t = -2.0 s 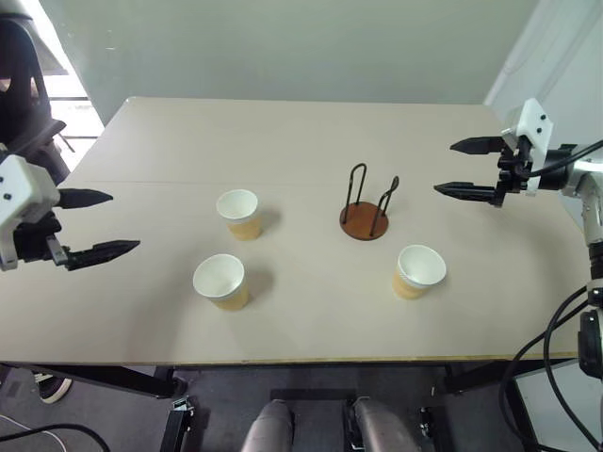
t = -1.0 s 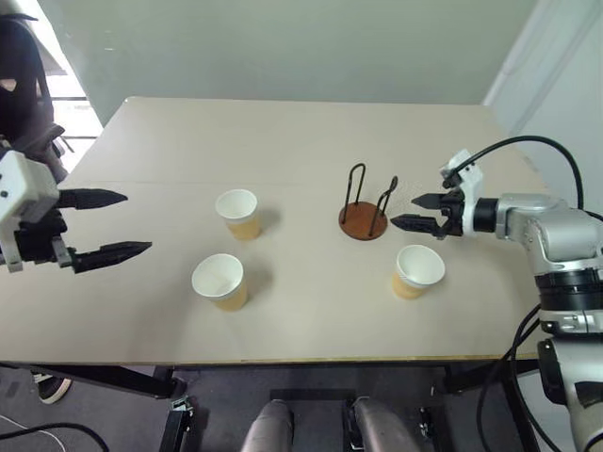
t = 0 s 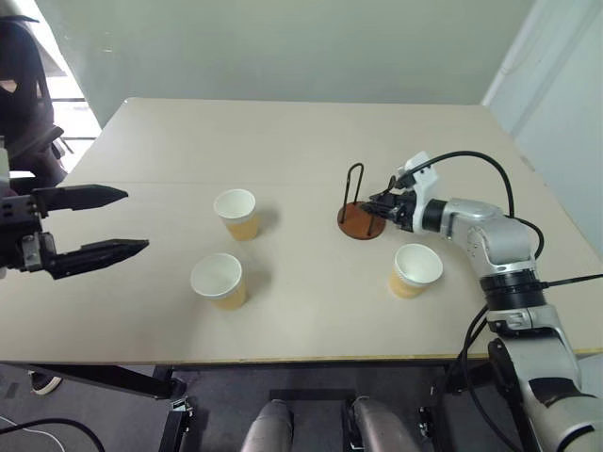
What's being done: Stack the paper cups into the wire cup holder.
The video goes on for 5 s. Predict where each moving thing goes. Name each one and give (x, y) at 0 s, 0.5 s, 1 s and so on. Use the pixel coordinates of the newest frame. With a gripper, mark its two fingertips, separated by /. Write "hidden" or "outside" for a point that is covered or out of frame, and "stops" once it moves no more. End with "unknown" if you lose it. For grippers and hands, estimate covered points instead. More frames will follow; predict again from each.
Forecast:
wire cup holder with wooden base: (366, 207) (336, 217) (317, 275) (318, 281) (316, 284) stops
yellow and white paper cup: (417, 271) (417, 271) (416, 269) (416, 269) (416, 269) (416, 269) (417, 270) (418, 270) (418, 270) (418, 270) (409, 254)
left gripper: (128, 195)/(149, 242) (128, 193)/(149, 241) (139, 193)/(158, 240) (143, 190)/(160, 236) (142, 190)/(160, 236) (145, 187)/(162, 234) (150, 183)/(168, 230) (161, 177)/(176, 225) (185, 191)/(192, 240) (185, 203)/(189, 254) (178, 204)/(184, 256)
right gripper: (369, 198)/(361, 206) (345, 208)/(342, 213) (322, 266)/(320, 272) (321, 273)/(320, 279) (319, 277)/(318, 282) (324, 278)/(321, 299) (359, 251)/(358, 296) (402, 227)/(408, 280) (421, 243)/(425, 293) (411, 263)/(416, 307) (406, 253)/(407, 287)

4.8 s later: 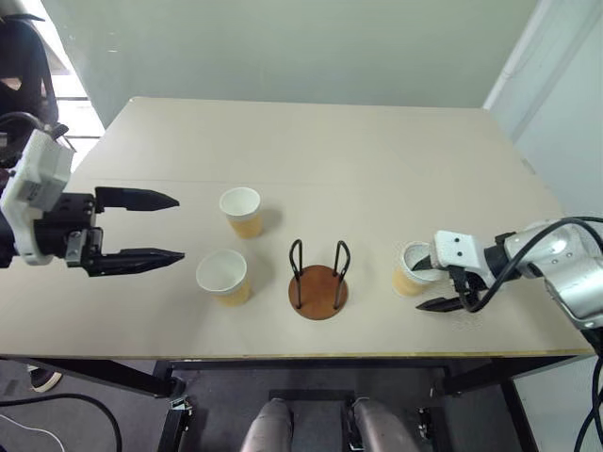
yellow and white paper cup: (418, 270) (394, 229) (370, 188) (343, 212) (327, 233) (319, 246) (320, 262) (317, 271) stops
yellow and white paper cup: (223, 278) (220, 278) (218, 279) (218, 279) (218, 279) (218, 279) (219, 278) (215, 280) (212, 281) (211, 283) (223, 256)
yellow and white paper cup: (242, 213) (239, 213) (236, 213) stops
left gripper: (180, 203)/(185, 255) (176, 205)/(183, 257) (172, 206)/(181, 259) (172, 208)/(182, 261) (172, 210)/(183, 263) (171, 210)/(182, 263) (175, 221)/(183, 275) (197, 246)/(198, 298) (212, 265)/(205, 314) (214, 289)/(214, 312) (222, 261)/(230, 277)
right gripper: (411, 269)/(416, 307) (398, 228)/(394, 258) (385, 187)/(372, 208) (354, 213)/(345, 232) (335, 236)/(329, 253) (323, 247)/(325, 263) (339, 213)/(349, 248) (406, 171)/(419, 215) (447, 165)/(457, 206) (451, 165)/(457, 207) (455, 169)/(464, 217)

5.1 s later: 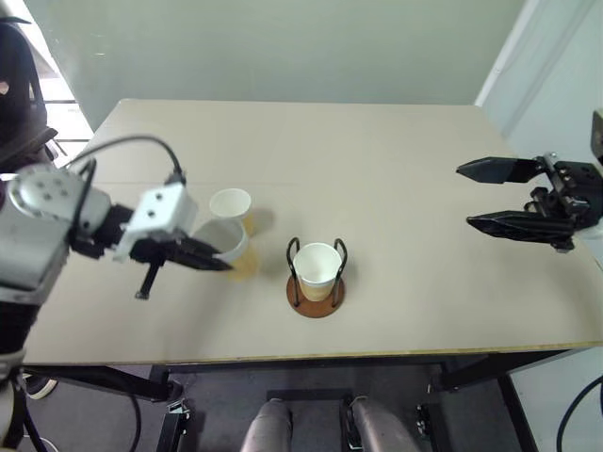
yellow and white paper cup: (226, 249) (320, 204) (327, 227) (326, 243) (331, 246) (330, 266) stops
yellow and white paper cup: (234, 214) (236, 214) (242, 215) (247, 215) (245, 216) (245, 215) (246, 217) (244, 218) (243, 219) (252, 201) (322, 207)
left gripper: (223, 252)/(234, 268) (312, 213)/(317, 232) (318, 237)/(319, 251) (317, 254)/(316, 266) (322, 255)/(319, 266) (353, 220)/(314, 260) (278, 197)/(260, 238) (251, 201)/(244, 233) (247, 218)/(247, 233) (250, 203)/(253, 211) (312, 210)/(313, 222)
right gripper: (456, 170)/(465, 219) (466, 158)/(472, 210) (494, 207)/(496, 265) (504, 219)/(503, 280) (505, 221)/(500, 281) (510, 215)/(503, 273) (499, 209)/(494, 265) (497, 207)/(493, 262) (498, 208)/(495, 263) (498, 208)/(496, 264) (498, 213)/(496, 270)

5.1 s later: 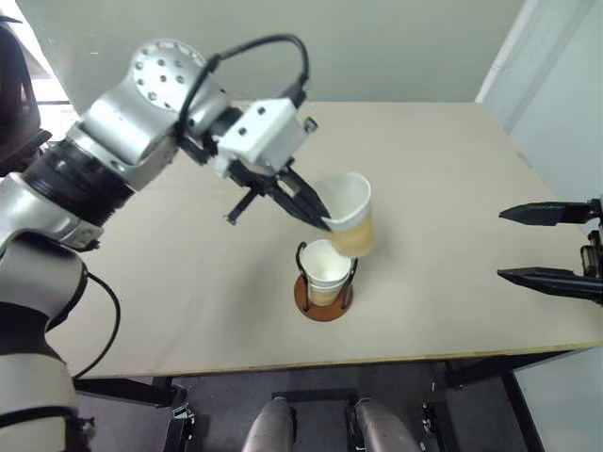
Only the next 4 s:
wire cup holder with wooden base: (325, 286) (325, 283) (328, 281) (328, 279) (328, 279) (328, 279) (324, 279) (317, 280) (314, 279)
yellow and white paper cup: (326, 276) (326, 274) (329, 272) (329, 270) (329, 270) (329, 270) (325, 271) (318, 271) (314, 270)
yellow and white paper cup: (327, 268) (327, 266) (330, 264) (330, 262) (330, 262) (330, 262) (326, 263) (318, 264) (314, 263)
yellow and white paper cup: (343, 213) (339, 235) (334, 235) (329, 234) (330, 239) (330, 253) (327, 257) (318, 257) (314, 256)
left gripper: (331, 218)/(332, 231) (326, 242)/(325, 252) (320, 245)/(318, 252) (317, 237)/(316, 248) (318, 242)/(318, 252) (328, 236)/(306, 261) (298, 211)/(271, 256) (221, 210)/(213, 257) (190, 240)/(190, 285)
right gripper: (498, 215)/(497, 272) (504, 222)/(499, 282) (504, 218)/(497, 277) (501, 219)/(494, 277) (502, 218)/(496, 275) (499, 217)/(493, 274) (490, 215)/(489, 269) (471, 217)/(475, 265) (459, 216)/(464, 262)

